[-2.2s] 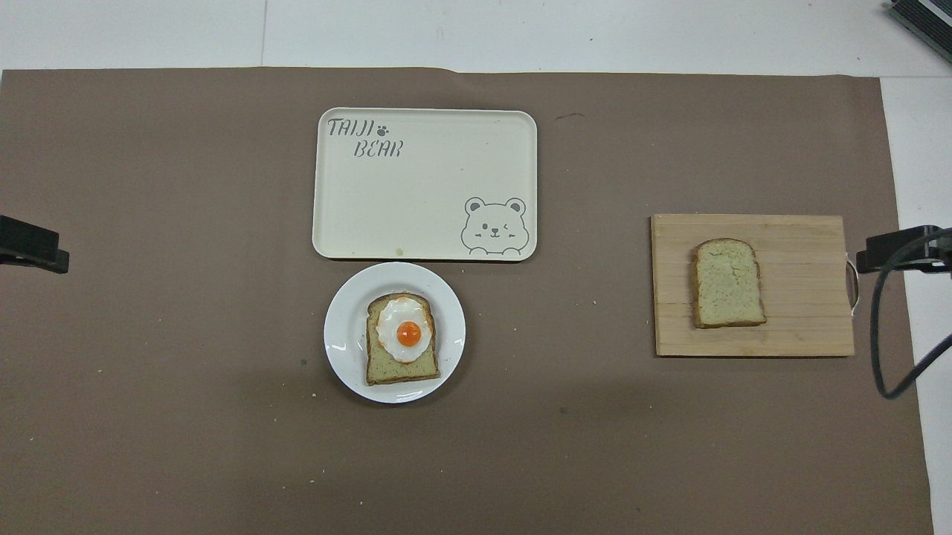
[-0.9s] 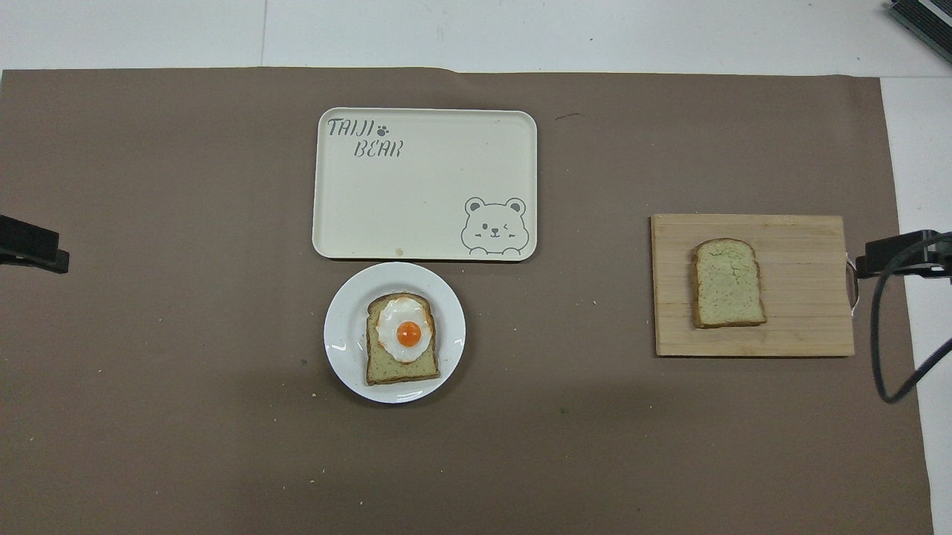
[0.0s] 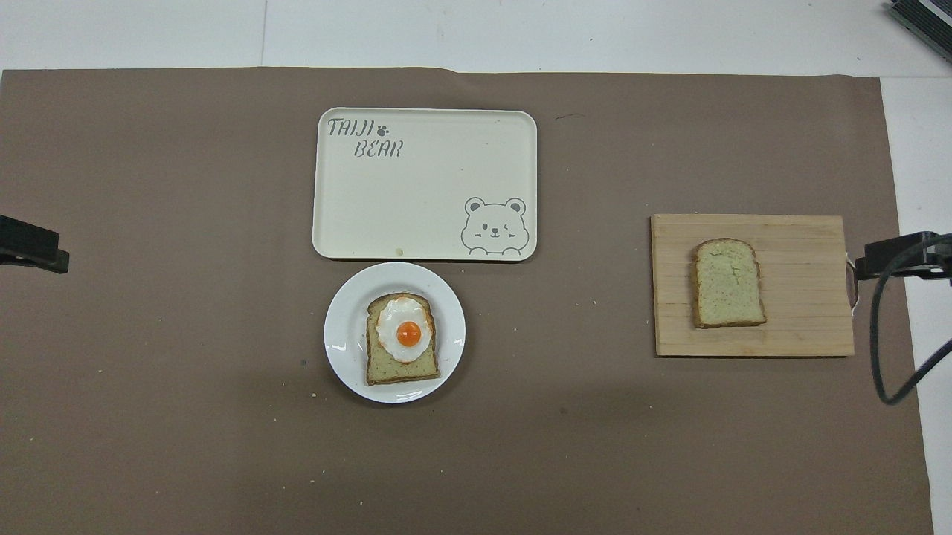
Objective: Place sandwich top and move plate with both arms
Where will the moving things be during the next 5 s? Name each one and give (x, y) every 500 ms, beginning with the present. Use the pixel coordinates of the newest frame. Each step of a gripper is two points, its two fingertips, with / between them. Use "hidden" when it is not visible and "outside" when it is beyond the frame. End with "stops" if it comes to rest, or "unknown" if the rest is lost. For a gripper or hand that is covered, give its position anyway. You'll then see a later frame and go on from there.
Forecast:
robot's right gripper: outside/(864, 269) outside/(865, 269) outside/(866, 269) outside/(869, 269) outside/(872, 267) outside/(877, 249) (896, 211)/(822, 210) (825, 187)/(763, 188) (801, 227)/(751, 232) (786, 248)/(741, 251) (775, 261)/(738, 264)

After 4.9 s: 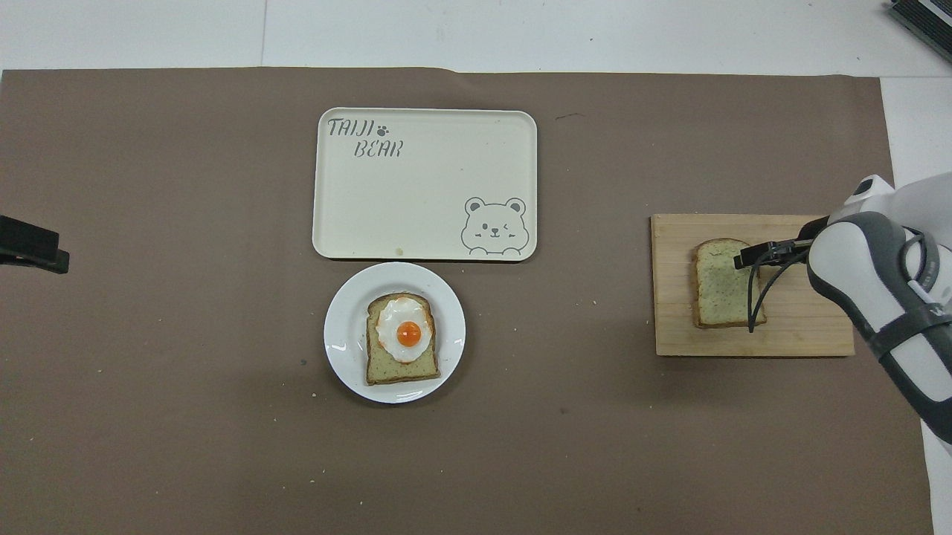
plain bread slice: (729, 282) (729, 282) (729, 282) (727, 279) (730, 274) (732, 272) (699, 284) (616, 299) (517, 296) (445, 321) (409, 323)
robot's right gripper: (779, 259)/(738, 262) (764, 264)/(741, 265) (751, 264)/(746, 264) (750, 261)/(747, 261) (755, 253)/(752, 253) (763, 251)/(760, 251) (728, 262)/(725, 262) (645, 275)/(642, 275) (550, 276)/(547, 275) (481, 301)/(477, 301) (435, 307)/(432, 308)

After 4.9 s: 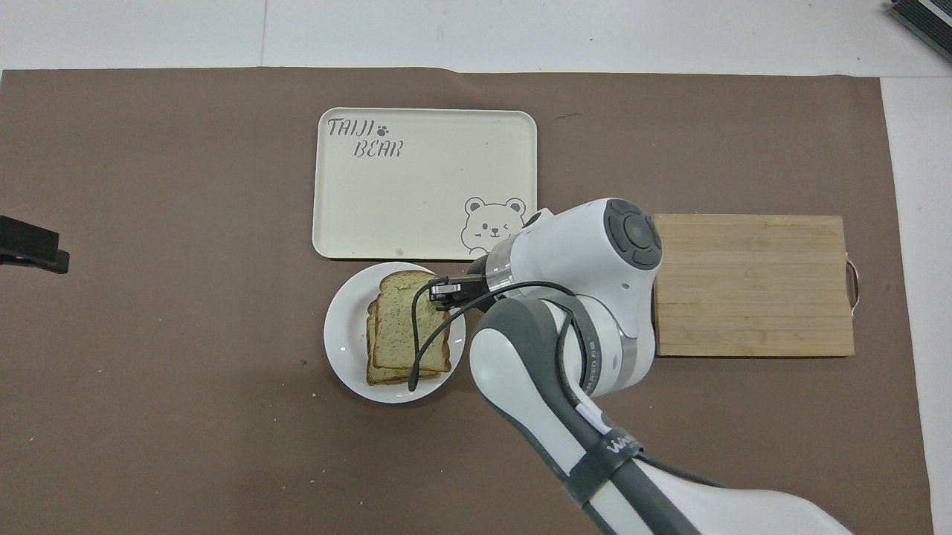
plain bread slice: (411, 321) (403, 330) (393, 332) stops
robot's left gripper: (54, 260)/outside (54, 260)/outside (54, 260)/outside (54, 260)/outside (54, 260)/outside (54, 260)/outside (59, 260)/outside (134, 270)/(67, 280) (213, 287)/(166, 297) (286, 319)/(251, 327) (336, 341)/(307, 345)
robot's right gripper: (446, 302)/(442, 302) (430, 318)/(426, 318) (425, 312)/(422, 313) (443, 302)/(410, 304) (513, 254)/(463, 255) (599, 225)/(545, 232) (684, 244)/(626, 249) (768, 263)/(704, 265) (821, 268)/(750, 271) (871, 253)/(795, 252) (938, 243)/(850, 242)

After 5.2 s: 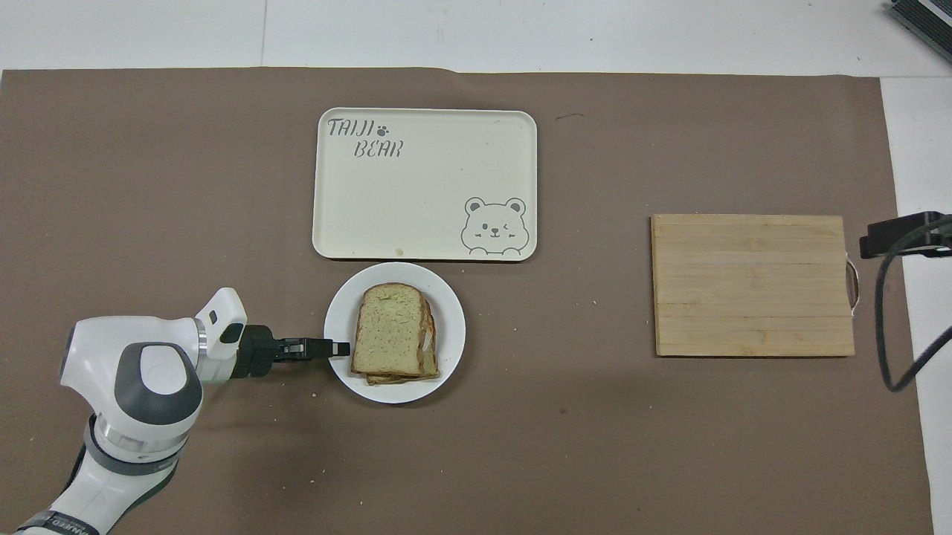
plain bread slice: (388, 330) (388, 329) (378, 308) (379, 258) (391, 198) (408, 177) stops
round white plate: (394, 331) (396, 331) (387, 312) (387, 263) (397, 204) (412, 182) stops
bread slice with fried egg: (402, 339) (402, 338) (392, 318) (394, 268) (404, 208) (419, 185) stops
robot's left gripper: (341, 344)/(324, 347) (344, 340)/(342, 340) (331, 322)/(329, 322) (316, 271)/(314, 273) (336, 213)/(334, 215) (361, 198)/(359, 200) (362, 179)/(349, 194) (321, 169)/(282, 191) (190, 185)/(128, 195) (105, 223)/(25, 225) (78, 230)/outside
robot's right gripper: outside/(869, 248) outside/(880, 271) outside/(897, 279) outside/(891, 279) outside/(888, 278) outside/(884, 277) outside/(881, 277) outside/(867, 277) stops

